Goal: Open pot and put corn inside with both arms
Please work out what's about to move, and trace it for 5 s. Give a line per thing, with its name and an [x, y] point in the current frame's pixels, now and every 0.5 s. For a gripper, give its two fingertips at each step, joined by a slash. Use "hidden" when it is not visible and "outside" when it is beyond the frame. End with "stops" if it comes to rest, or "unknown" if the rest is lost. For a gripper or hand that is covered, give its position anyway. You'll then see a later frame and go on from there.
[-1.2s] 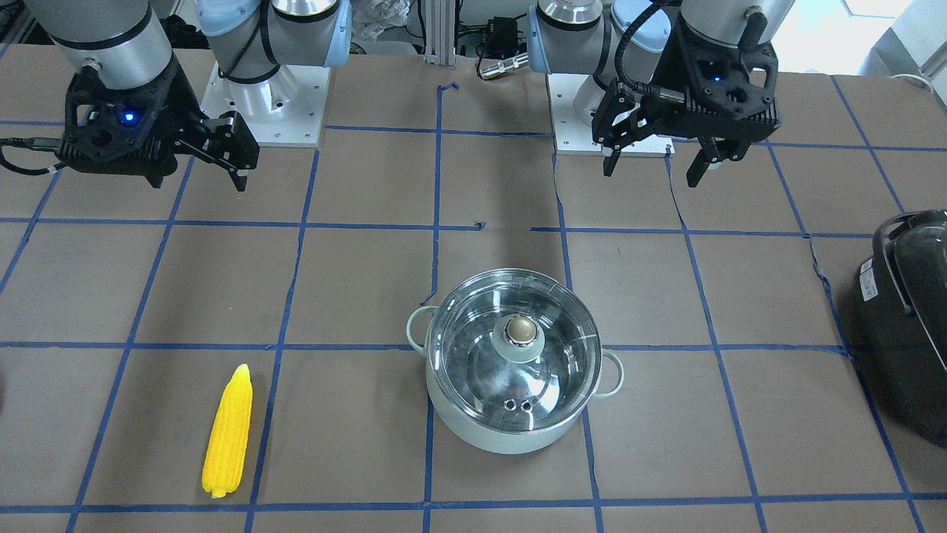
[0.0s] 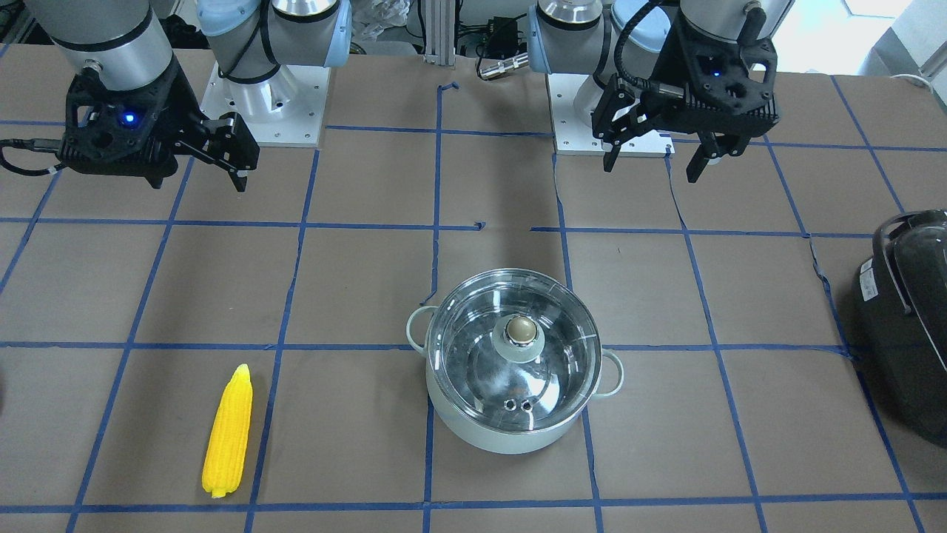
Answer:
yellow corn cob: [228, 432] [228, 432] [228, 432] [228, 432] [228, 432] [228, 432] [228, 432] [228, 432] [224, 435] [219, 439] [213, 444]
glass pot lid: [513, 348] [513, 348] [513, 348] [513, 348] [513, 348] [513, 348] [513, 348] [513, 348] [556, 347] [630, 345] [705, 343]
robot's left gripper: [686, 178]/[610, 169] [685, 182]/[609, 172] [688, 182]/[612, 172] [681, 205]/[606, 200] [592, 287]/[521, 287] [555, 321]/[490, 324] [546, 328]/[484, 332] [542, 336]/[486, 339] [533, 339]/[499, 340] [569, 328]/[533, 329] [713, 334]/[678, 334]
robot's right gripper: [241, 187]/[164, 184] [239, 186]/[161, 183] [230, 187]/[152, 182] [235, 187]/[158, 183] [244, 192]/[168, 189] [232, 257]/[157, 253] [229, 370]/[157, 366] [248, 423]/[184, 421] [260, 429]/[200, 427] [256, 439]/[209, 437] [231, 453]/[207, 451]

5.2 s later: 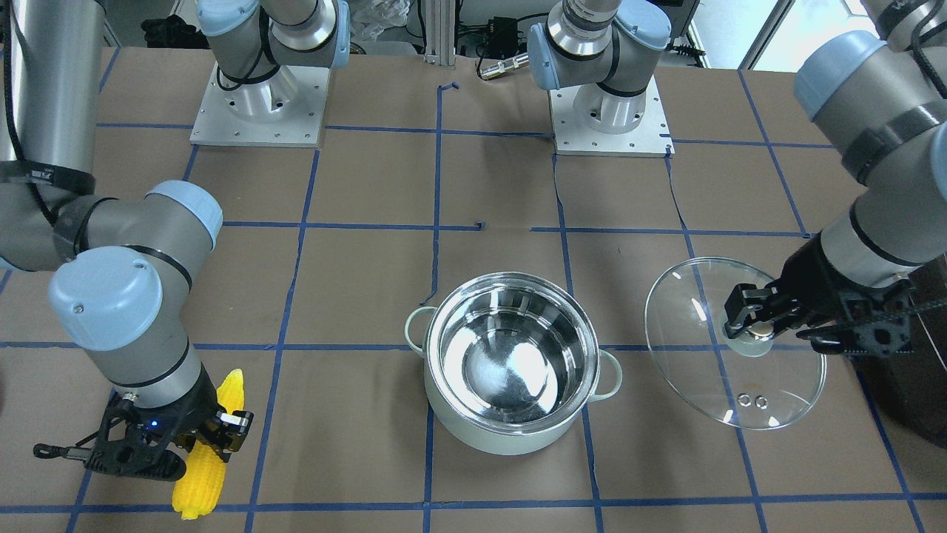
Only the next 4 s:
yellow corn cob: [210, 446] [319, 417] [428, 388] [486, 366] [512, 348] [512, 357] [509, 366] stops
glass pot lid: [735, 342] [735, 343] [735, 344] [731, 345] [723, 345] [720, 348] stops
robot's left gripper: [758, 333]/[725, 332] [787, 331]/[759, 331] [763, 338]/[737, 340] [749, 340]/[723, 340] [744, 340]/[718, 340] [745, 340]/[712, 340] [775, 341]/[724, 341] [750, 314]/[687, 317] [702, 236]/[628, 235]
robot's right gripper: [229, 454]/[204, 452] [335, 417]/[308, 414] [454, 387]/[429, 385] [500, 371]/[477, 369] [525, 349]/[502, 349] [542, 340]/[481, 341] [449, 339]/[377, 333] [295, 283]/[217, 273] [254, 215]/[177, 207]

